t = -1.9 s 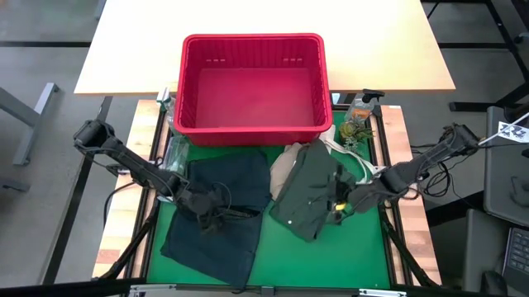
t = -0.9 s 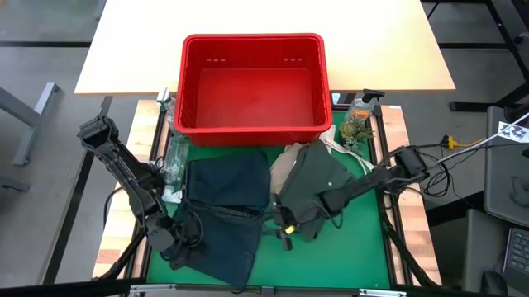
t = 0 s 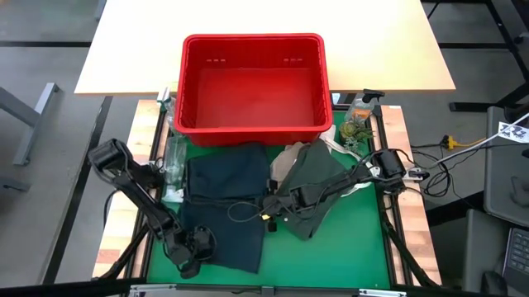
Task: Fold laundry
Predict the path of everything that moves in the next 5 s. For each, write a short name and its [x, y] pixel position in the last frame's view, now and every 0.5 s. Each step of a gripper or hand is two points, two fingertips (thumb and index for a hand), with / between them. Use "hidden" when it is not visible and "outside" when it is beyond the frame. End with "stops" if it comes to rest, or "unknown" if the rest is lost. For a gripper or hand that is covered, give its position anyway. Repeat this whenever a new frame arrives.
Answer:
dark blue jeans: [224, 208] [226, 210] [226, 210] [226, 210] [226, 210] [228, 209] [229, 208] [228, 211] [224, 222] stops
left gripper: [201, 253]/[194, 260] [214, 256]/[206, 266] [208, 257]/[201, 267] [205, 259]/[199, 267] [202, 260]/[198, 267] [203, 260]/[199, 265] [204, 258]/[201, 262] [204, 262]/[201, 265] [204, 273]/[201, 276] [204, 274]/[202, 278] [206, 270]/[203, 275]
right gripper: [254, 205]/[255, 212] [253, 216]/[257, 229] [264, 244]/[269, 257] [265, 245]/[270, 255] [267, 245]/[271, 254] [268, 245]/[271, 253] [269, 245]/[272, 251] [270, 243]/[273, 250] [271, 239]/[276, 250] [280, 244]/[285, 257] [292, 254]/[297, 268]

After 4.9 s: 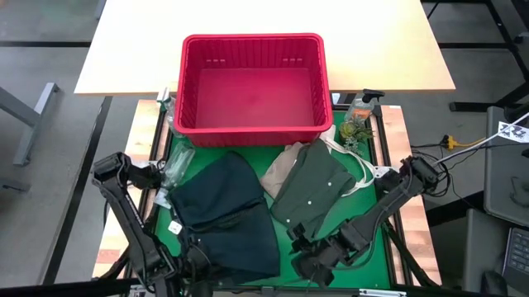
dark blue jeans: [225, 220] [225, 220] [225, 220] [225, 221] [225, 221] [225, 222] [225, 222] [228, 208] stops
left gripper: [206, 271]/[203, 275] [207, 269]/[203, 274] [207, 268]/[205, 278] [208, 271]/[206, 281] [209, 273]/[207, 285] [210, 276]/[208, 287] [212, 280]/[211, 287] [220, 264]/[218, 268] stops

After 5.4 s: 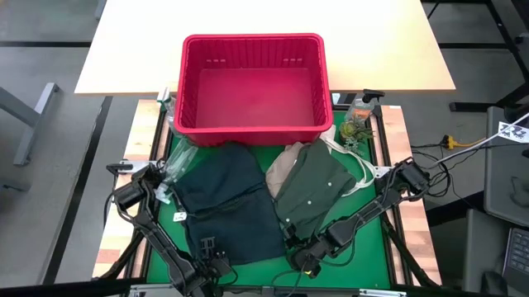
dark blue jeans: [229, 206] [229, 206] [229, 214] [228, 222] [226, 229] [220, 226] [213, 217] [212, 217] [209, 211] [207, 203] [208, 198]
clear spray bottle with white nozzle: [176, 168] [176, 168] [175, 176] [175, 184] [174, 193] [174, 199] [173, 199] [172, 198] [170, 192] [169, 186] [170, 182]
left gripper: [222, 262]/[221, 266] [222, 262]/[221, 266] [224, 270]/[222, 275] [226, 279]/[224, 283] [223, 285]/[221, 289] [210, 279]/[208, 282] [200, 266]/[198, 269] [196, 258]/[193, 261] [187, 242]/[184, 245] [182, 226]/[179, 229] [182, 217]/[180, 220]
right gripper: [284, 252]/[288, 263] [280, 247]/[283, 252] [284, 253]/[287, 257] [288, 258]/[291, 262] [287, 259]/[290, 264] [273, 243]/[275, 247] [255, 209]/[256, 213] [248, 194]/[249, 198] [241, 182]/[243, 187] [234, 171]/[236, 175] [230, 166]/[231, 170]

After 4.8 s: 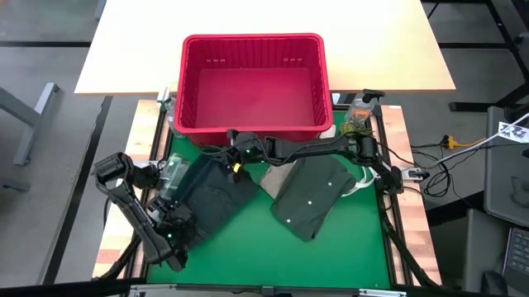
dark blue jeans: [207, 199] [208, 197] [208, 196] [209, 195] [210, 194] [210, 194] [210, 190] [219, 196] [229, 209] [231, 216] [231, 216]
green buttoned shirt: [312, 190] [312, 190] [312, 190] [312, 190] [312, 190] [312, 190] [312, 190] [315, 191] [321, 193] [326, 194] [326, 194]
beige cloth with white straps: [298, 170] [298, 170] [298, 170] [298, 170] [298, 170] [298, 170] [298, 170] [300, 172] [304, 175] stops
left gripper: [181, 219]/[179, 222] [184, 214]/[181, 217] [185, 211]/[181, 216] [189, 209]/[183, 217] [194, 211]/[186, 220] [199, 214]/[190, 222] [202, 206]/[194, 213] [207, 210]/[201, 215] [209, 225]/[204, 230] [206, 232]/[200, 237] [208, 230]/[201, 236]
right gripper: [230, 165]/[231, 169] [230, 167]/[231, 171] [228, 166]/[231, 172] [224, 166]/[231, 173] [226, 174]/[233, 182] [227, 182]/[236, 190] [228, 181]/[235, 187] [238, 188]/[243, 193] [249, 201]/[254, 205] stops
human hand: outside outside outside outside outside [81, 53]/[86, 57] [70, 114]/[77, 117] [63, 206]/[71, 203] [63, 257]/[72, 250] outside outside

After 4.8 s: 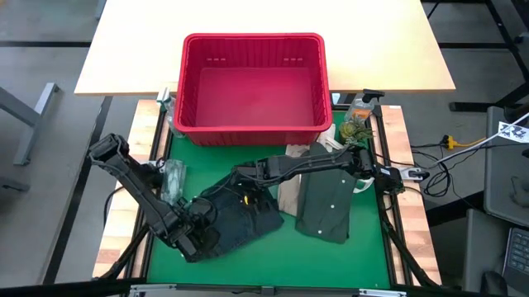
dark blue jeans: [231, 216] [231, 216] [231, 216] [231, 216] [226, 212] [222, 209] [218, 203] [217, 202] [219, 203] [221, 203] [226, 206]
left gripper: [208, 231]/[201, 237] [209, 230]/[201, 236] [209, 228]/[201, 235] [209, 227]/[201, 233] [210, 228]/[201, 234] [210, 229]/[202, 235] [204, 217]/[197, 224] [204, 217]/[197, 224] [209, 218]/[202, 224] [214, 219]/[207, 225] [220, 222]/[213, 227]
right gripper: [250, 205]/[257, 209] [248, 200]/[255, 205] [246, 196]/[253, 200] [244, 191]/[251, 196] [236, 185]/[243, 190] [229, 178]/[236, 184] [224, 175]/[231, 181] [222, 174]/[228, 180] [231, 173]/[237, 179] [240, 173]/[246, 178] [253, 174]/[258, 179]

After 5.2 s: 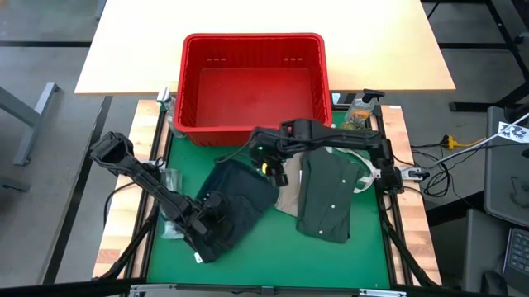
dark blue jeans: [231, 210] [242, 221] stops
clear spray bottle with white nozzle: [172, 202] [184, 231] stops
left gripper: [224, 225]/[217, 231] [235, 238]/[227, 242] [229, 232]/[216, 237] [218, 231]/[206, 236] [220, 223]/[208, 231] [222, 217]/[211, 225] [223, 213]/[212, 221] [223, 213]/[212, 221] [224, 211]/[212, 220] [225, 212]/[215, 220] [227, 213]/[218, 221]
right gripper: [260, 176]/[266, 181] [272, 177]/[278, 182] [278, 177]/[287, 183] [303, 181]/[312, 189] [312, 196]/[322, 204] [310, 199]/[320, 206] [310, 198]/[320, 205] [310, 198]/[320, 205] [296, 201]/[305, 211] [286, 206]/[294, 216] [276, 211]/[283, 220]
human hand: outside outside outside [52, 224]/[59, 231] [70, 142]/[77, 149] [80, 112]/[86, 122] [89, 43]/[92, 52] outside outside outside outside

